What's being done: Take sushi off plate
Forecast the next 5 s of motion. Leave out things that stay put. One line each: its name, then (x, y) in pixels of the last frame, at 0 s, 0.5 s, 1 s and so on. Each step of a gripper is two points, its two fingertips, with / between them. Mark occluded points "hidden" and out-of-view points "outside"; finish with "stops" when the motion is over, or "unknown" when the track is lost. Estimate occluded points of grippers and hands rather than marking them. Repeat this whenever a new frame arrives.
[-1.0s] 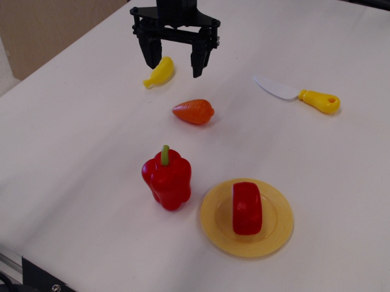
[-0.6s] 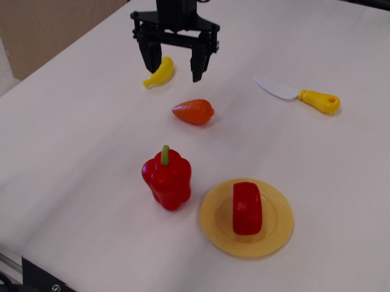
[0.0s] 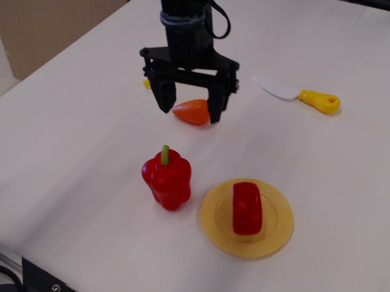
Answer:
red sushi piece: (247, 208) (247, 208) (247, 208) (247, 208) (247, 208) (244, 193) (241, 166) (214, 127) (169, 113) (151, 137) (145, 142)
black robot gripper: (166, 112)/(214, 123) (202, 160)/(254, 181) (212, 181)/(268, 205) (214, 202)/(269, 223) (216, 214)/(271, 232) (221, 204)/(263, 216) (222, 179)/(260, 188) (197, 143)/(233, 146) (153, 129)/(188, 128) (135, 152)/(170, 150) (125, 159)/(165, 152)

